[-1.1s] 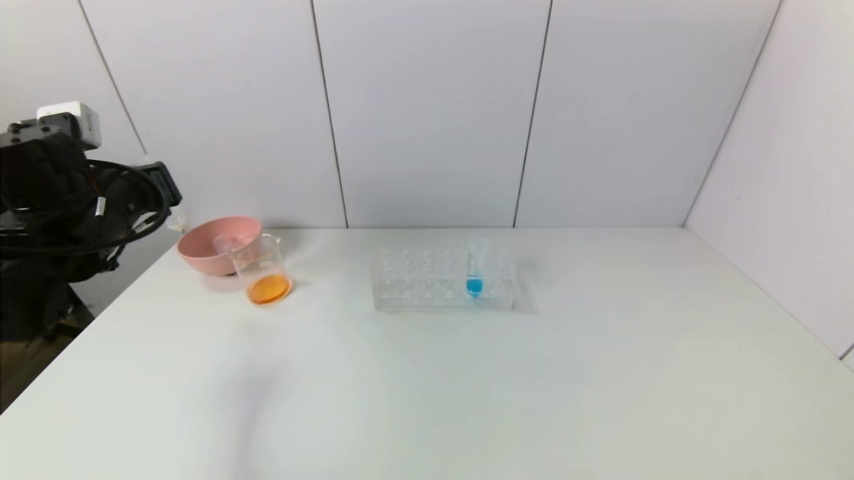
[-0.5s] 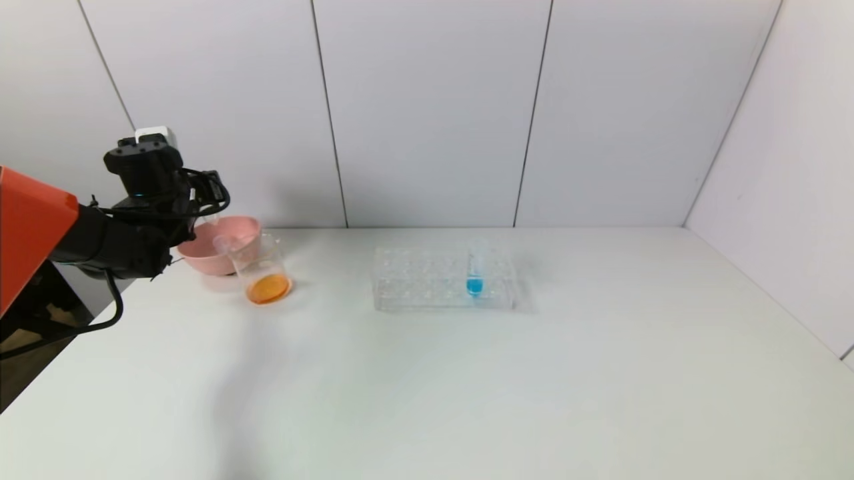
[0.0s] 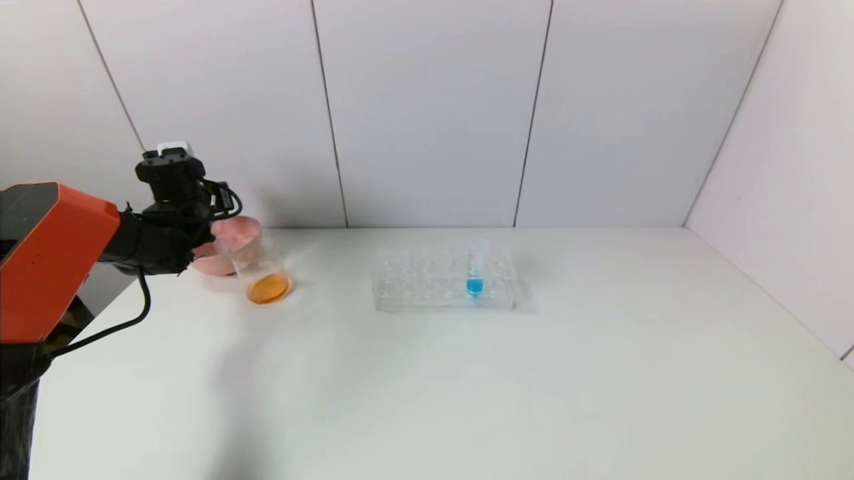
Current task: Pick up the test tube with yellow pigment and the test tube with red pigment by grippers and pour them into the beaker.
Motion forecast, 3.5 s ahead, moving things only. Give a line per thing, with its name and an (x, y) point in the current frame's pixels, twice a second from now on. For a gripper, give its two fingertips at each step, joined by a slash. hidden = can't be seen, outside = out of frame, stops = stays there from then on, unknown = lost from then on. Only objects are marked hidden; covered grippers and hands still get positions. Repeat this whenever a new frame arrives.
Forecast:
robot's left gripper: (192, 188)/(205, 185) (184, 184)/(226, 177) (202, 173)/(254, 168) (206, 167)/(258, 169) (124, 146)/(194, 154) outside/(22, 163) outside outside

